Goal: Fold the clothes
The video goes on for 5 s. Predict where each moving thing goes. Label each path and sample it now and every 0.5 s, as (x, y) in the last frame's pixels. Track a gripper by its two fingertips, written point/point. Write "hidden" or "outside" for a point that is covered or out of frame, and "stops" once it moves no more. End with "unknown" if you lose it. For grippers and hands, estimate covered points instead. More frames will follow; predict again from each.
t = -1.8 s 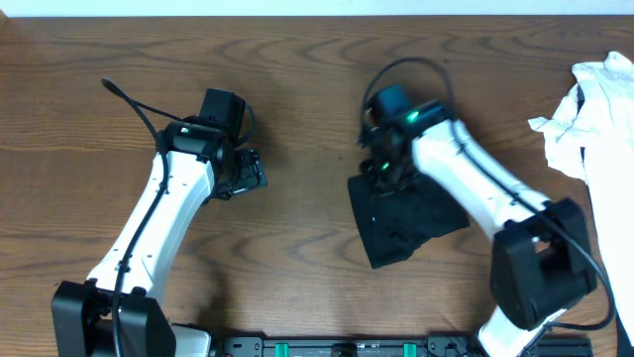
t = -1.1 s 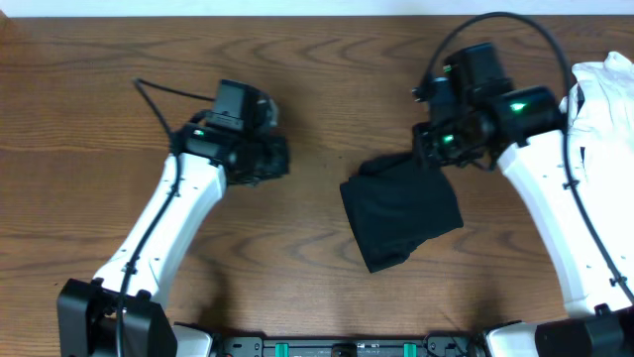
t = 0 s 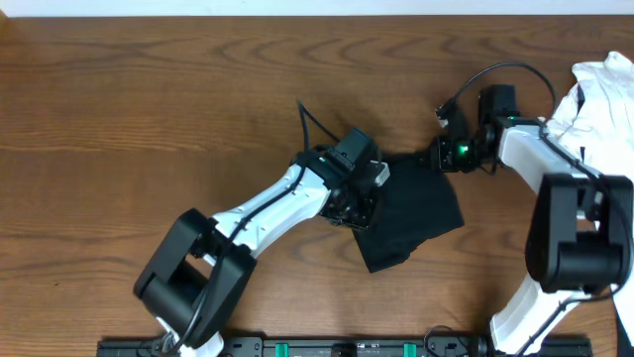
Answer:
robot's left gripper: (387, 221)/(387, 222) (383, 241)/(384, 241) (392, 211)/(393, 212) (391, 187)/(392, 188) (381, 197)/(382, 197) (384, 181)/(391, 184) (365, 158)/(406, 176) (364, 172)/(404, 193) (365, 172)/(405, 193) (342, 187)/(389, 191) (341, 186)/(388, 187)
robot's right gripper: (420, 161)/(420, 161) (417, 165)/(417, 165) (436, 129)/(436, 129) (437, 183)/(437, 183) (425, 238)/(425, 238) (423, 239)/(423, 239) (433, 219)/(433, 219) (461, 214)/(465, 215) (474, 197)/(517, 213) stops

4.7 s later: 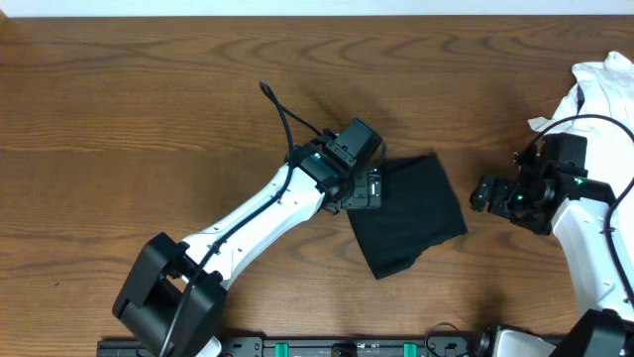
folded black garment: (405, 212) (405, 212) (405, 212) (405, 212) (405, 212) (405, 212) (405, 209) (402, 203) stops
robot's left gripper: (339, 190)/(386, 190) (341, 189)/(388, 189) (353, 203)/(402, 205) (357, 238)/(405, 248) (407, 285)/(408, 285) (412, 288)/(412, 289) (399, 279)/(400, 280) (374, 245)/(375, 246) (357, 228)/(373, 231) (364, 203)/(412, 211) (356, 216)/(401, 223)

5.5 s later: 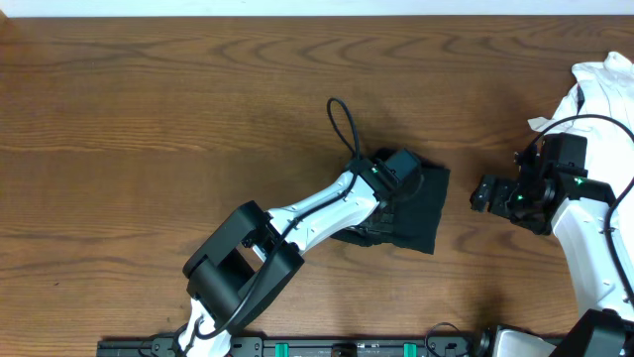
folded black garment: (394, 201) (392, 201) (389, 200) (383, 196) (363, 177) (293, 140) (221, 121) (162, 107) (160, 113) stops
robot's left gripper: (377, 220)/(382, 221) (341, 209)/(385, 217) (348, 214)/(382, 218) (361, 217)/(363, 217) (343, 169)/(345, 169) (267, 95)/(268, 94) (160, 81)/(161, 80) (161, 134)/(167, 121) (147, 142)/(172, 112) (121, 78)/(122, 78) (93, 96)/(93, 95)

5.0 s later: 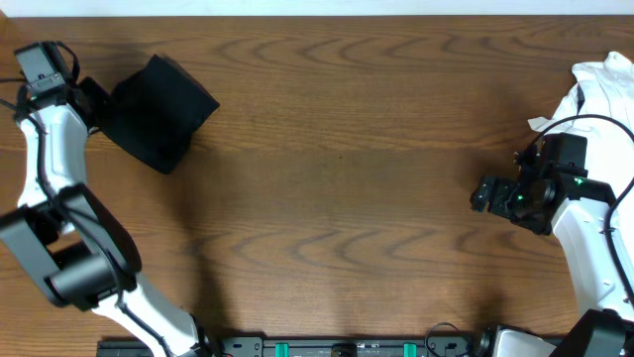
robot's left gripper: (92, 93)/(93, 92) (108, 117)/(109, 116) (132, 135)/(133, 135) (160, 137)/(161, 136) (155, 120)/(156, 119) (175, 107)/(177, 106) (190, 127)/(191, 127) (190, 74)/(193, 72) (169, 78)/(206, 52) stops

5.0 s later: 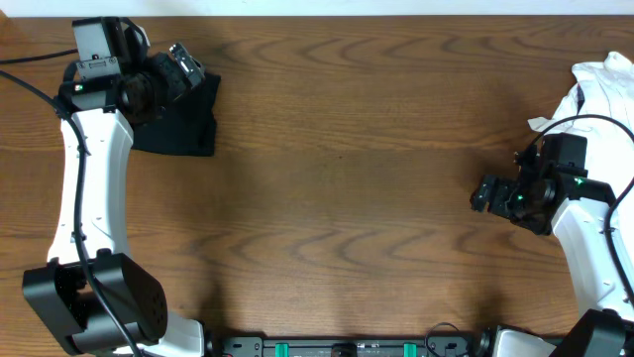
robot's left gripper: (169, 78)/(206, 52) (169, 78)/(206, 52) (169, 78)/(207, 52) (169, 78)/(207, 52) (169, 78)/(207, 52) (169, 78)/(207, 52) (169, 78)/(207, 52) (169, 78)/(207, 52) (169, 78)/(207, 52) (166, 72)/(210, 49) (177, 148)/(233, 151)
robot's right gripper: (475, 198)/(519, 214) (475, 180)/(525, 190) (473, 214)/(533, 204) (478, 242)/(539, 228) (469, 197)/(529, 183) (459, 194)/(514, 184) (452, 202)/(503, 197) stops

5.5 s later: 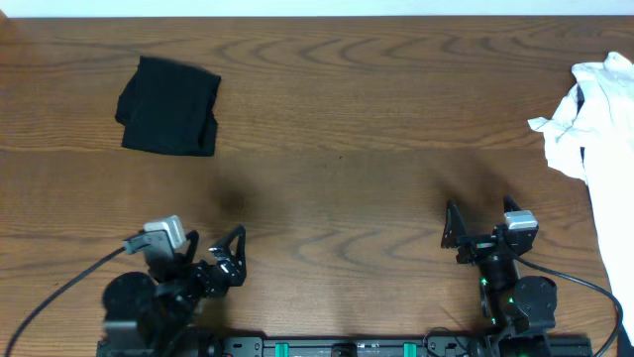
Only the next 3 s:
robot's left gripper: (203, 222)/(250, 224) (210, 198)/(253, 207) (200, 183)/(255, 204) (204, 190)/(256, 208) stops

